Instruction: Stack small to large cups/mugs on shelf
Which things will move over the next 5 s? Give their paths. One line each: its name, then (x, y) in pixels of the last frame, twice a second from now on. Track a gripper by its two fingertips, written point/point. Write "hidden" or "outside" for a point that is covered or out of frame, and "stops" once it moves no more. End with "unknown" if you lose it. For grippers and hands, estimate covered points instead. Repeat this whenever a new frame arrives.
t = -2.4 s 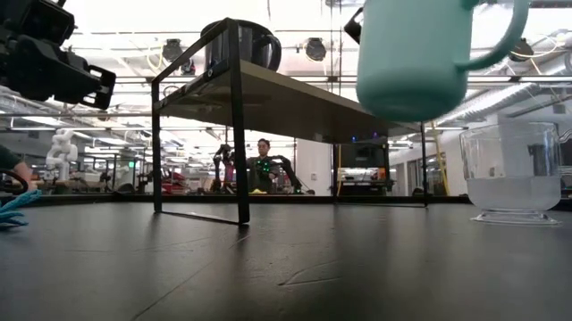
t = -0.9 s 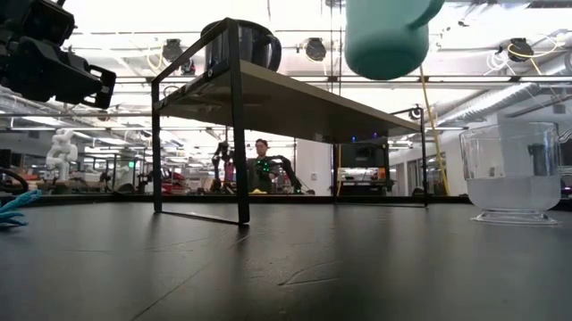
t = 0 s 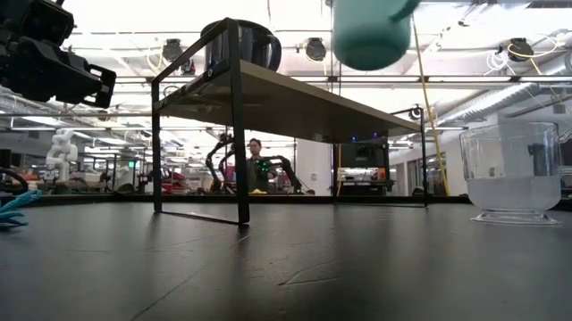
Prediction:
teal mug: (373, 18) (366, 23) (359, 28) (354, 32) (347, 34) (331, 40) (324, 57) (323, 68) (322, 62) (317, 56) (316, 62)
right gripper: outside outside outside outside outside (333, 27)/(338, 25) (328, 45)/(332, 43) (326, 56)/(331, 54) (325, 50)/(330, 48) (322, 44)/(327, 42) (321, 50)/(326, 48)

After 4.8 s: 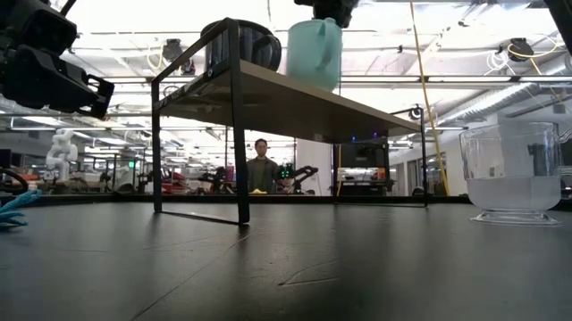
teal mug: (315, 56) (319, 70) stops
right gripper: (320, 44)/(324, 42) (323, 59)/(327, 57) (322, 61)/(326, 59) (321, 63)/(325, 61) (320, 63)/(325, 62) (320, 64)/(325, 62) (318, 64)/(327, 62) (315, 62)/(331, 61) (311, 55)/(332, 56) (322, 36)/(349, 34) (334, 11)/(360, 15)

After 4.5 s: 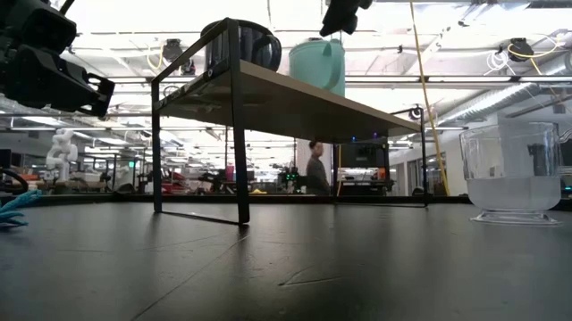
right gripper: (322, 36)/(349, 34) (334, 11)/(360, 15) outside outside outside (428, 12)/(437, 5) (437, 23)/(449, 16) (450, 41)/(467, 31) (459, 52)/(483, 40) (472, 70)/(501, 57) (492, 94)/(518, 81)

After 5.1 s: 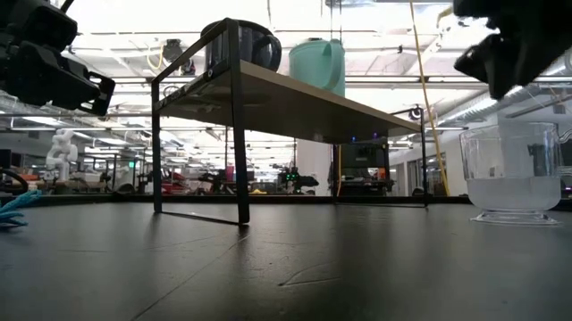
clear plastic cup: (514, 172) (514, 172) (514, 172) (514, 172) (514, 172) (514, 172) (515, 172) (515, 172) (510, 163) (496, 141) (497, 119)
right gripper: (496, 99)/(522, 86) (493, 109)/(518, 96) (481, 119)/(505, 108) (467, 128)/(492, 120) (471, 134)/(496, 128) (474, 140)/(498, 136) (474, 146)/(493, 143) (475, 152)/(489, 150) (471, 148)/(480, 147) (459, 130)/(466, 129) (465, 112)/(472, 112)

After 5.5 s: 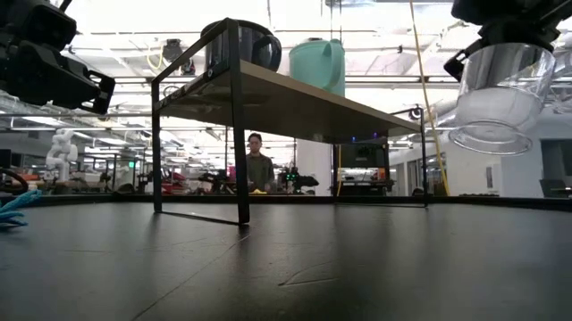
clear plastic cup: (502, 97) (516, 115) (518, 110) (496, 93) (478, 88) (472, 89) (448, 91) (442, 63) (422, 32) (403, 45) (392, 65)
right gripper: (476, 95)/(484, 95) (492, 111)/(499, 111) (495, 104)/(502, 104) (482, 86)/(490, 88) (468, 79)/(476, 82) (462, 81)/(470, 84) (443, 84)/(450, 88) (442, 55)/(450, 60) (423, 28)/(431, 31) (402, 41)/(409, 44) (387, 61)/(393, 62)

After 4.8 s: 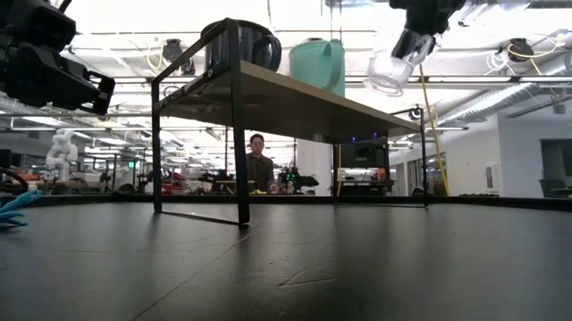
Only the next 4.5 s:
clear plastic cup: (396, 61) (385, 71) (374, 79) (366, 81) (367, 88) (366, 93) stops
right gripper: (392, 56)/(399, 58) (380, 68)/(385, 68) (367, 77)/(372, 77) (361, 80)/(365, 80) (363, 87)/(367, 87) (361, 93)/(365, 93) (359, 97)/(363, 97) (357, 98)/(363, 97) (355, 87)/(363, 87) (355, 71)/(366, 71)

